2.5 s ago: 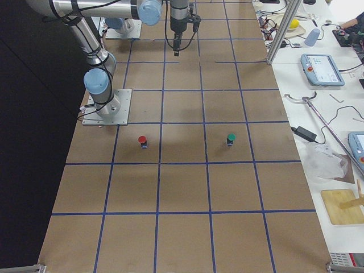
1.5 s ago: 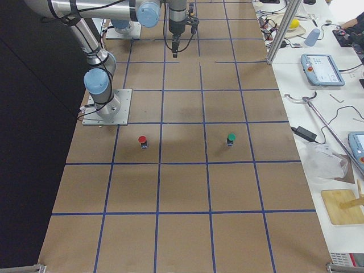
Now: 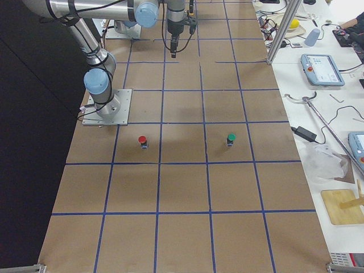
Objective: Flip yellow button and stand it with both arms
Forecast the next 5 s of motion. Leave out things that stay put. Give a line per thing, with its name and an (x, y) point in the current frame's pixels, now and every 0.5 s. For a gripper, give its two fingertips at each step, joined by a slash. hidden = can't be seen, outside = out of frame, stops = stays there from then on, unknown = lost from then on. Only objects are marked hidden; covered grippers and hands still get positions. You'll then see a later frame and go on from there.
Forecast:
yellow push button: (191, 14) (190, 16) (189, 18) (188, 19) (190, 28) (191, 30) (192, 27) (193, 23) (194, 19) stops
left gripper: (173, 57)/(173, 55) (174, 57)/(174, 54) (174, 56)/(174, 53) (175, 56)/(175, 53) (178, 47)/(176, 44) (179, 41)/(177, 38) (180, 34)/(178, 31) (181, 28)/(178, 24) (182, 23)/(179, 19) (183, 19)/(180, 16) (183, 19)/(180, 16)
right gripper: (192, 13)/(192, 10) (191, 15)/(191, 13) (191, 18)/(191, 15) (190, 19)/(190, 16) (192, 27)/(192, 24) (193, 29)/(193, 26) (194, 26)/(194, 24) (195, 23)/(195, 21) (195, 20)/(195, 17) stops

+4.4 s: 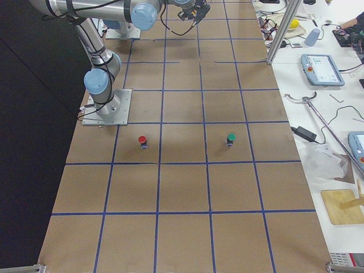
yellow push button: (195, 16) (195, 16) (195, 16) (196, 18) (195, 35) (191, 67) (189, 92) (191, 109) (192, 125) (193, 135) (191, 136)
left gripper: (183, 19)/(180, 16) (183, 19)/(180, 16) (184, 19)/(181, 16) (186, 23)/(184, 20) (189, 40)/(186, 38) (189, 71)/(186, 69) (190, 96)/(187, 94) (191, 113)/(190, 110) (191, 130)/(193, 127) (191, 140)/(194, 136) (189, 142)/(192, 138)

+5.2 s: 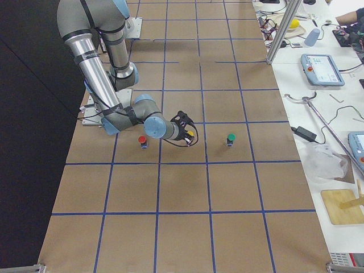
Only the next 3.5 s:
left gripper: (188, 142)/(191, 138) (187, 145)/(191, 139) (187, 145)/(190, 138) (186, 114)/(188, 108) (186, 83)/(186, 79) (184, 66)/(183, 62) (180, 58)/(179, 55) (177, 50)/(176, 47)

